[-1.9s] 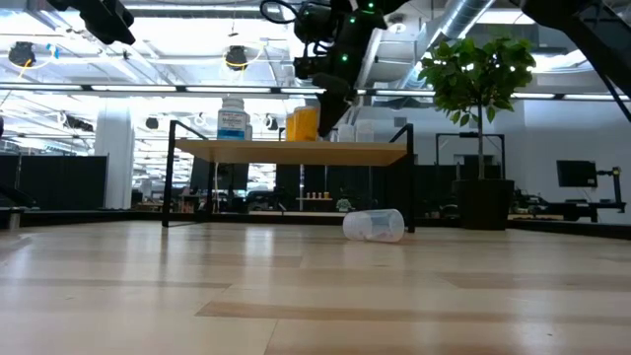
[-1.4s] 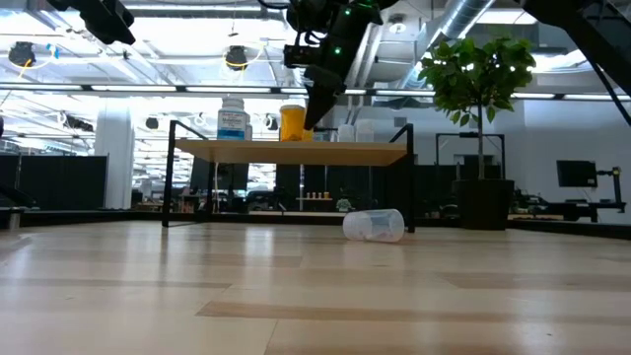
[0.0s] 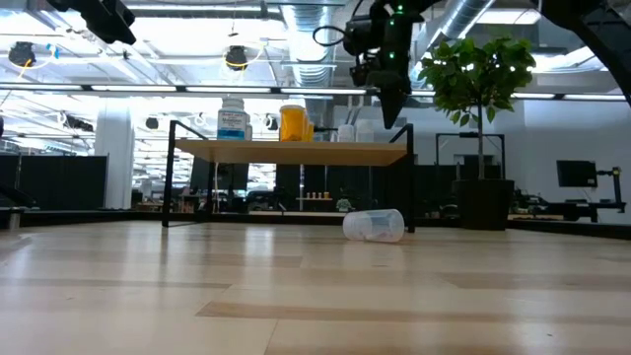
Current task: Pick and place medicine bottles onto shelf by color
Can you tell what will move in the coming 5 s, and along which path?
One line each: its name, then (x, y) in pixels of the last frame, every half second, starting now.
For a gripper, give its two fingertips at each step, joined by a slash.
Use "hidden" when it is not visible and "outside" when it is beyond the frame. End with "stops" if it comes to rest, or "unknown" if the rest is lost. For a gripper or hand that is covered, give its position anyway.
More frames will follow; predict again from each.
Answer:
clear plastic bottle: (365, 133) (365, 133) (357, 132) (352, 132) (350, 132) (346, 132) stops
robot's left gripper: (133, 43)/(109, 23) (133, 43)/(110, 23) (133, 43)/(110, 23) (133, 43)/(110, 23) (133, 43)/(110, 23) (133, 43)/(109, 23) (133, 43)/(110, 23) (136, 50)/(117, 31) (194, 91)/(184, 97) (210, 112)/(206, 112) (218, 132)/(218, 132)
robot's right gripper: (385, 130)/(386, 130) (375, 131)/(375, 131) (367, 128)/(367, 128) (357, 124)/(357, 124) (363, 136)/(363, 136) (359, 140)/(359, 140) (368, 138)/(368, 139) (380, 123)/(379, 123) (393, 55)/(393, 55) outside outside

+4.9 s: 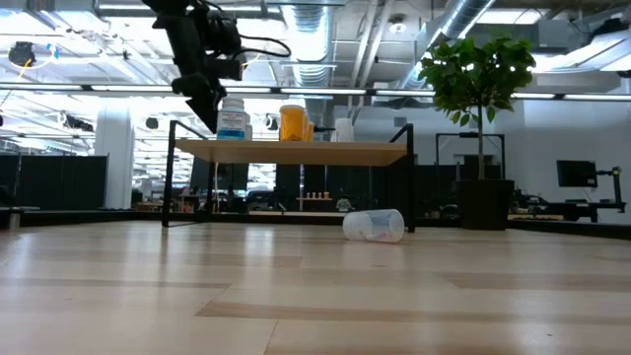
clear plastic bottle: (374, 226) (374, 226) (374, 226) (374, 226) (374, 226) (374, 226) (374, 226) (374, 226) (374, 226) (369, 218) (356, 164)
robot's left gripper: (216, 132)/(215, 132) (210, 127)/(210, 127) (200, 56)/(199, 54) outside (157, 3)/outside (158, 31)/(148, 15) (159, 36)/(148, 22) stops
robot's right gripper: outside outside outside outside (370, 38)/(364, 58) (366, 119)/(366, 125) (345, 195)/(355, 189) (350, 220)/(363, 210) (352, 234)/(366, 222) (356, 230)/(363, 224) (331, 171)/(335, 167)

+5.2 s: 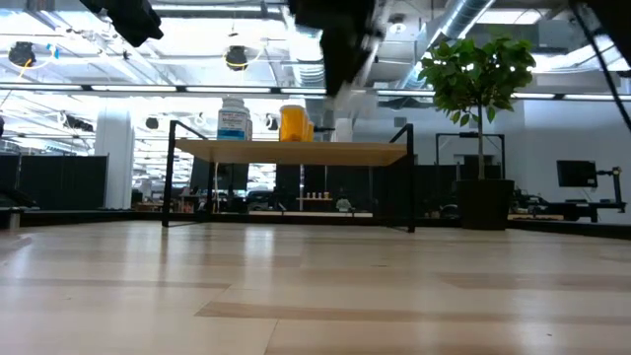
clear plastic bottle: (353, 103) (385, 17) (383, 56) (374, 99) (351, 120) (350, 123) stops
robot's left gripper: (160, 36)/(148, 23) (160, 36)/(149, 23) (162, 39)/(151, 26) (166, 47)/(156, 35) (174, 63)/(165, 53) (174, 62)/(165, 52) (174, 62)/(165, 53) (173, 62)/(164, 53) (174, 63)/(165, 53) (129, 3)/outside (148, 25)/(140, 12)
robot's right gripper: (333, 102)/(339, 100) (367, 9)/(376, 8) (369, 43)/(382, 42) (364, 83)/(376, 83) (342, 108)/(353, 107) (342, 110)/(354, 110) (337, 112)/(358, 111) (333, 109)/(356, 108) (330, 69)/(353, 67) (336, 11)/(355, 11) outside

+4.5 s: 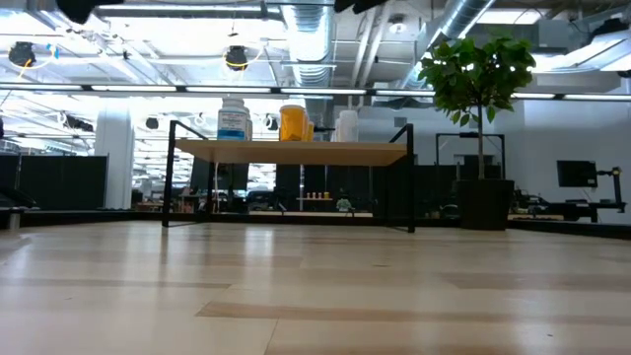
robot's left gripper: (129, 3)/outside (148, 25)/(140, 12) (173, 66)/(166, 56) (177, 90)/(172, 81) (179, 112)/(176, 103) stops
robot's right gripper: (336, 11)/(355, 11) outside outside (326, 12)/(327, 26) (312, 32)/(312, 44) (398, 88)/(392, 98) (443, 82)/(440, 94) (482, 80)/(469, 96) (521, 68)/(495, 84) (525, 84)/(499, 98) (523, 91)/(499, 109)

